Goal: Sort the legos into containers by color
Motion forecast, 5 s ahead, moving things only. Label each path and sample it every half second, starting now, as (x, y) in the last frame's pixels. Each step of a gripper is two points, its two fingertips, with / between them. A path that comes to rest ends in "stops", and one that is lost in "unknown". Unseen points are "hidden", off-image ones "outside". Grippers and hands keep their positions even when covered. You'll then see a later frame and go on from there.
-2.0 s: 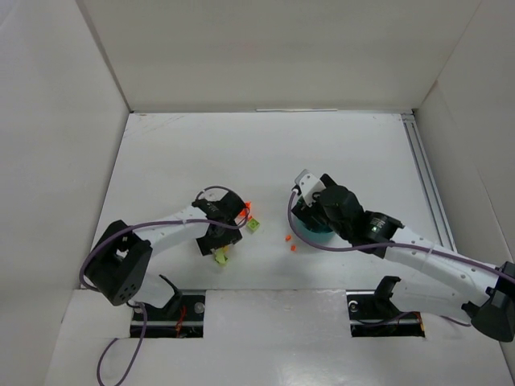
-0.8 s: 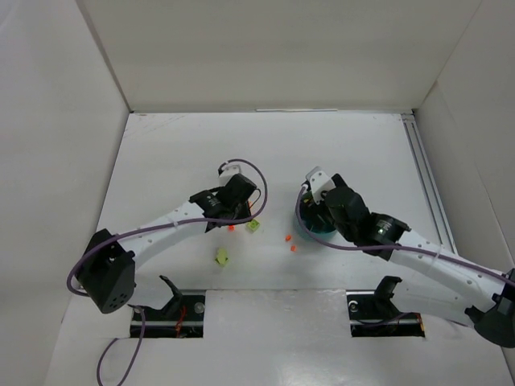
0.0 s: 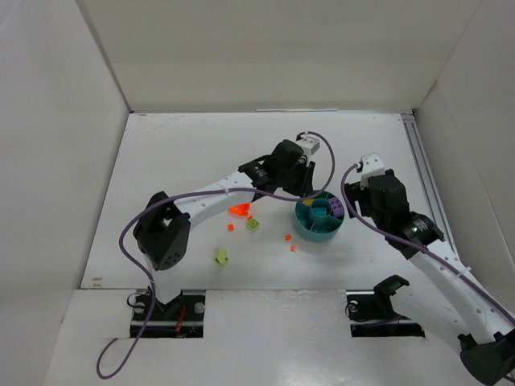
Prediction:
robot's left gripper: (306, 187)/(311, 189) (312, 191)/(318, 194) (306, 190)/(320, 197) (239, 170)/(269, 169) (193, 226)/(219, 210) (191, 229)/(215, 211) (192, 227)/(216, 210) (192, 228)/(216, 211) (192, 228)/(216, 211) (200, 224)/(225, 209) (208, 226)/(234, 213)
robot's right gripper: (351, 197)/(378, 189) (351, 199)/(378, 190) (351, 199)/(378, 189) (314, 206)/(334, 186) (239, 259)/(238, 231) (220, 265)/(217, 238) (216, 264)/(213, 243) (217, 268)/(213, 250) (217, 262)/(215, 255) (249, 229)/(251, 221) (309, 219)/(313, 213)

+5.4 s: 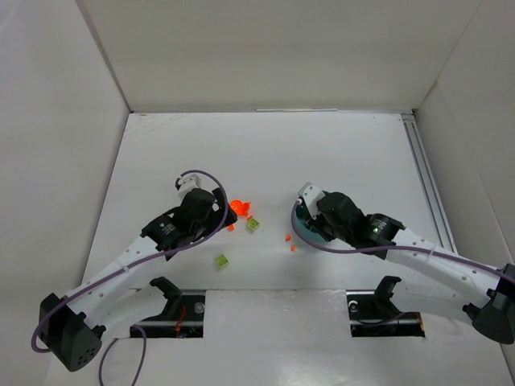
robot's left gripper: (209, 227)/(235, 214) (209, 227)/(236, 215) (209, 227)/(236, 215) (209, 226)/(236, 215) (209, 226)/(236, 215) (209, 227)/(236, 216) (210, 246)/(235, 232) (213, 267)/(232, 252) (219, 267)/(228, 261) (229, 257)/(237, 253) (282, 203)/(290, 202)
robot's right gripper: (316, 224)/(321, 218) (316, 224)/(321, 218) (315, 221)/(320, 215) (313, 215)/(317, 209) (303, 209)/(309, 201) (301, 212)/(311, 198) (299, 205)/(319, 182) (325, 197)/(351, 182) (342, 195)/(371, 183) (343, 195)/(373, 184) (354, 192)/(386, 185)

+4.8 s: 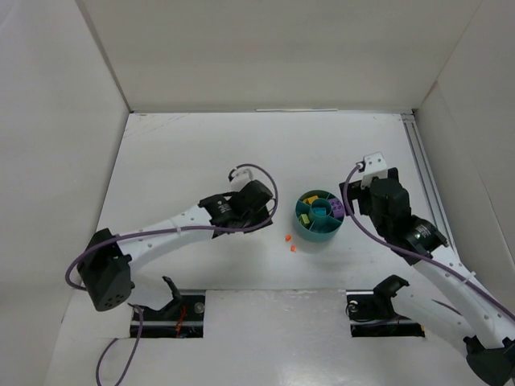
robot's left gripper: (261, 223)/(269, 220) (297, 201)/(306, 201) (303, 207)/(311, 207) (300, 209)/(314, 210) (296, 207)/(313, 208) (241, 206)/(271, 200) (201, 219)/(227, 204) (193, 227)/(220, 212) (192, 228)/(219, 213) (197, 224)/(224, 210) (202, 222)/(229, 208)
robot's right gripper: (348, 193)/(379, 184) (359, 190)/(391, 185) (359, 192)/(392, 187) (359, 192)/(392, 187) (359, 192)/(391, 187) (314, 208)/(335, 187) (258, 228)/(269, 203) (245, 230)/(255, 210) (246, 230)/(253, 217) (258, 225)/(263, 217) (292, 204)/(300, 197)

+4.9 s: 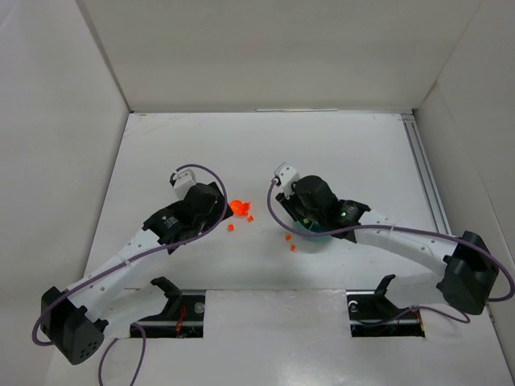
round orange lego piece: (244, 209) (244, 209) (244, 209) (244, 209) (244, 209) (244, 209) (244, 209) (244, 209) (244, 209) (256, 195) (273, 188)
robot's left gripper: (201, 222)/(228, 208) (205, 222)/(232, 209) (207, 220)/(234, 207) (209, 219)/(236, 207) (200, 223)/(224, 207) (193, 228)/(214, 209) (194, 227)/(216, 209) (196, 228)/(219, 210) (198, 227)/(220, 210) stops
robot's right gripper: (285, 204)/(292, 196) (297, 207)/(304, 200) (297, 206)/(308, 196) (296, 207)/(306, 195) (268, 215)/(277, 196) (247, 209)/(256, 202) (244, 205)/(253, 202) (245, 207)/(252, 205) (244, 203)/(245, 202) (253, 192)/(254, 191) (299, 191)/(300, 190)

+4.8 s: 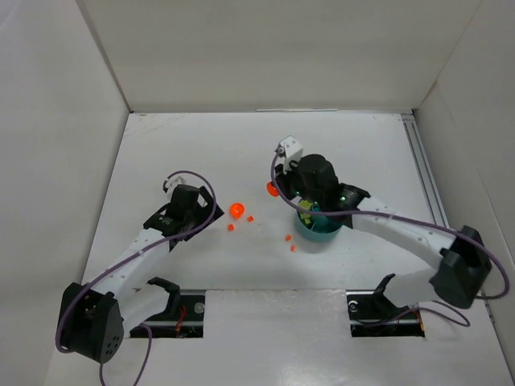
round orange lego piece: (273, 188) hidden hidden hidden hidden hidden hidden (323, 230) stops
robot's left gripper: (199, 227)/(221, 211) (203, 223)/(226, 209) (205, 223)/(228, 208) (205, 223)/(228, 209) (210, 224)/(234, 212) (212, 224)/(235, 212) (212, 224)/(235, 212) (213, 218)/(237, 208) (222, 206)/(237, 200) (225, 211)/(234, 207) (228, 211)/(234, 209)
robot's right gripper: (272, 181)/(273, 181) (317, 210)/(318, 209) (330, 219)/(331, 218) (338, 220)/(339, 220) (334, 216)/(336, 216) (334, 217)/(336, 217) (333, 215)/(338, 216) (329, 211)/(343, 212) (346, 204)/(374, 205) stops

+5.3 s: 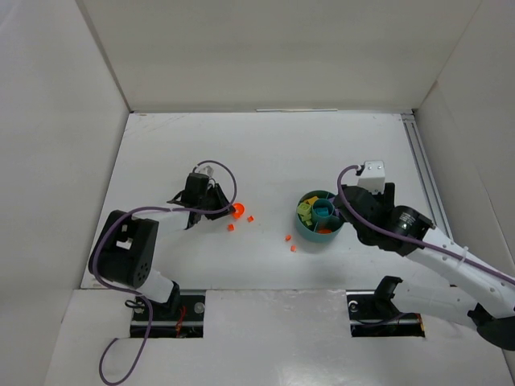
round orange lego piece: (237, 210) (235, 210) (266, 191) (314, 208) hidden hidden (332, 220) (332, 220) (332, 221) (329, 224) (327, 227)
robot's left gripper: (230, 210)/(234, 209) (229, 210)/(230, 209) (259, 188)/(261, 188) (314, 208)/(315, 208) (326, 209)/(327, 210) (326, 211)/(327, 212) (328, 219)/(329, 220) (329, 218)/(330, 219) (327, 220)/(329, 221) (323, 216)/(335, 224) (316, 194)/(347, 212)
robot's right gripper: (349, 204)/(378, 202) (350, 205)/(378, 204) (369, 202)/(400, 205) (387, 203)/(423, 209) stops

